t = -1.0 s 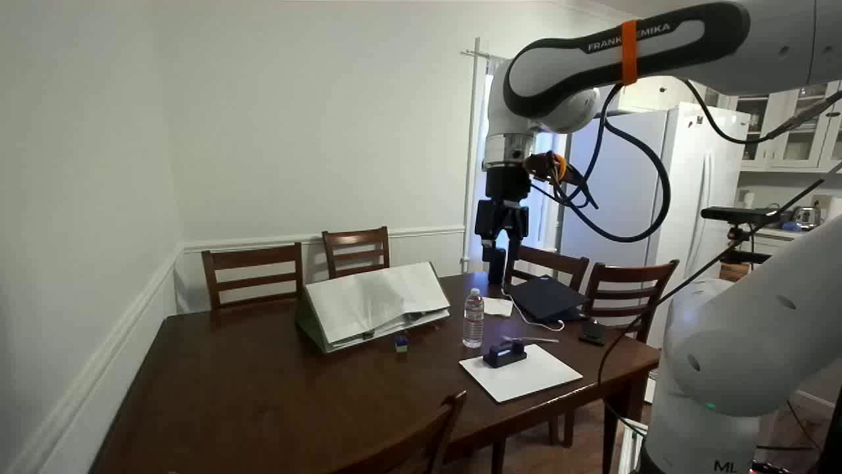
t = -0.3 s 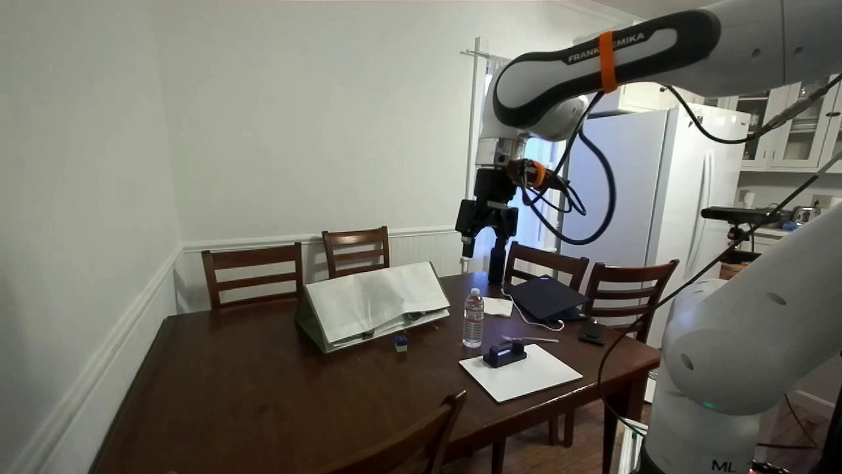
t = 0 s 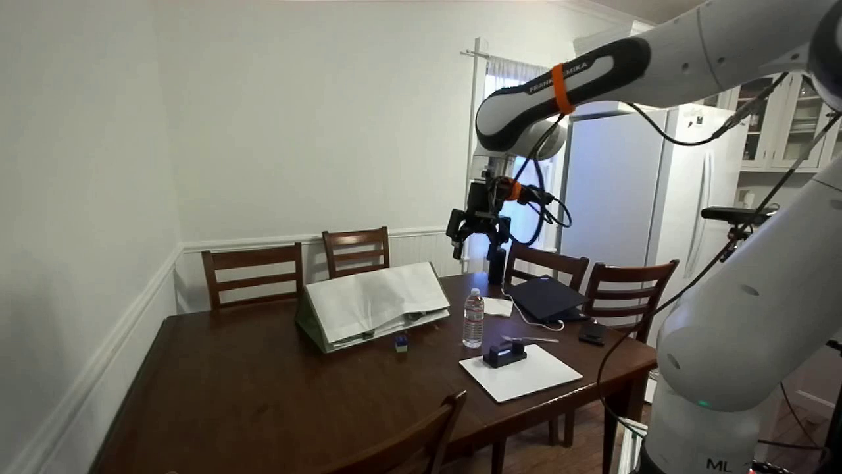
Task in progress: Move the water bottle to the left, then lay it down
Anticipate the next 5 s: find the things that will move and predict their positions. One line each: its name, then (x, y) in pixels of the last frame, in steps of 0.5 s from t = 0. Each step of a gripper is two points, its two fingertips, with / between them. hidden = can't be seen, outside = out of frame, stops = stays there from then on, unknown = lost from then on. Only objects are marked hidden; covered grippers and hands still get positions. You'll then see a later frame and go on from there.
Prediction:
clear plastic water bottle: (474, 320) (474, 320) (474, 320) (474, 320) (474, 320) (474, 320) (473, 319) (455, 307) (409, 302) (361, 317) (353, 334)
gripper: (490, 261)/(458, 259) (503, 278)/(471, 275) (502, 284)/(473, 277) (495, 286)/(469, 279) (490, 291)/(470, 285) (483, 295)/(467, 290) (479, 295)/(470, 292) (467, 278)/(459, 276) (426, 269)/(417, 265) (378, 292)/(368, 285) (374, 300)/(364, 293)

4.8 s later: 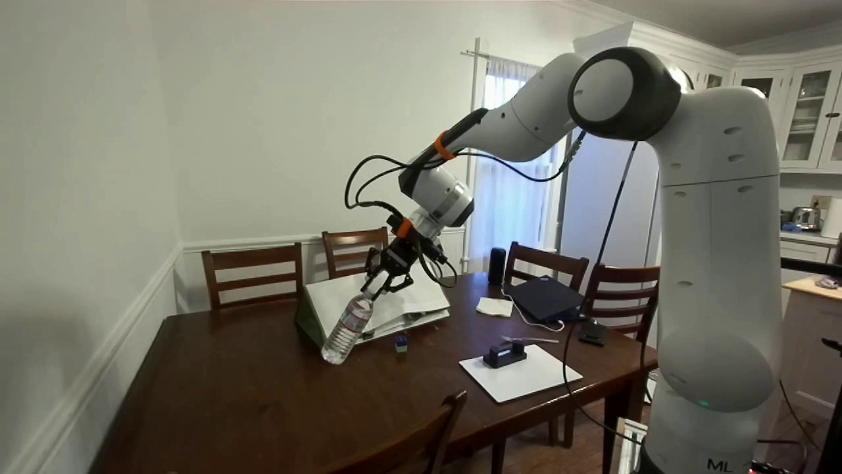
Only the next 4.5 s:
clear plastic water bottle: (347, 329) (362, 342) (332, 350) (300, 358) (298, 369) (298, 378) (308, 382) (313, 389) stops
gripper: (373, 301)/(364, 293) (381, 315)/(371, 309) (354, 337)/(344, 330) (333, 333)/(325, 324) (327, 344)/(320, 333) (332, 363)/(325, 354) (349, 362)/(341, 354) (361, 365)/(348, 354) (380, 359)/(355, 340) (365, 330)/(339, 312)

